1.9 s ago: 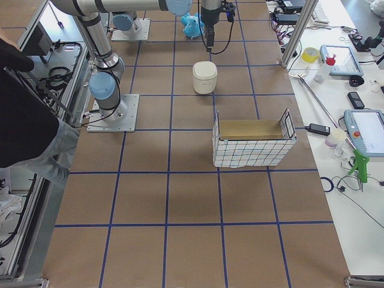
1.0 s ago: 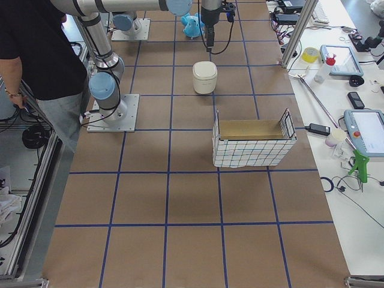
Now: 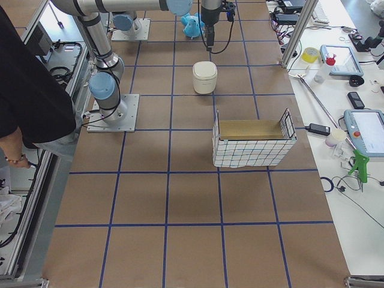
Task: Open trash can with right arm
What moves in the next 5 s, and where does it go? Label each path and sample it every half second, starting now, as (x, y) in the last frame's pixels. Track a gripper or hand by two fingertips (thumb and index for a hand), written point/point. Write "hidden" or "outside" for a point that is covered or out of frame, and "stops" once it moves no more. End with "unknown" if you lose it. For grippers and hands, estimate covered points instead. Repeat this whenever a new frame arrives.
human hand: (26, 158)/(30, 166) (23, 211)/(22, 221) (20, 260)/(15, 273) outside outside outside outside outside outside outside outside
robot's right gripper: (208, 38)/(209, 50) (208, 31)/(208, 41) (202, 38)/(202, 39) (204, 48)/(204, 48) (206, 59)/(206, 59) (207, 63)/(207, 63) (207, 66)/(207, 66) (207, 68)/(207, 68) (208, 70)/(208, 70) (208, 71)/(208, 71) (209, 73)/(209, 73)

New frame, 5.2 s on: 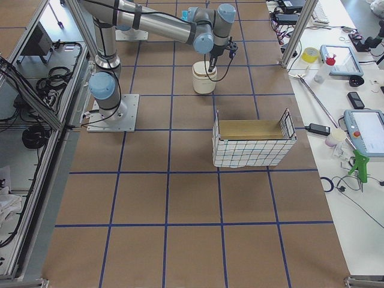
cream trash can lid: (205, 67) (205, 63) (205, 59) stops
robot's right gripper: (210, 71)/(210, 71) (208, 63)/(208, 63) (206, 49)/(206, 49) (218, 40)/(218, 48) (228, 35)/(232, 46) (227, 35)/(231, 47) (222, 40)/(225, 52) (215, 42)/(217, 54) (211, 42)/(213, 54) stops

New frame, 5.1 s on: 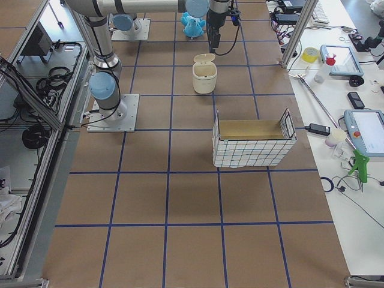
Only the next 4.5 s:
robot's right gripper: (210, 41)/(212, 53) (208, 37)/(209, 48) (208, 36)/(209, 47) (211, 35)/(212, 47) (211, 35)/(212, 47) (211, 33)/(212, 45) (211, 34)/(211, 46) (207, 35)/(207, 47) stops

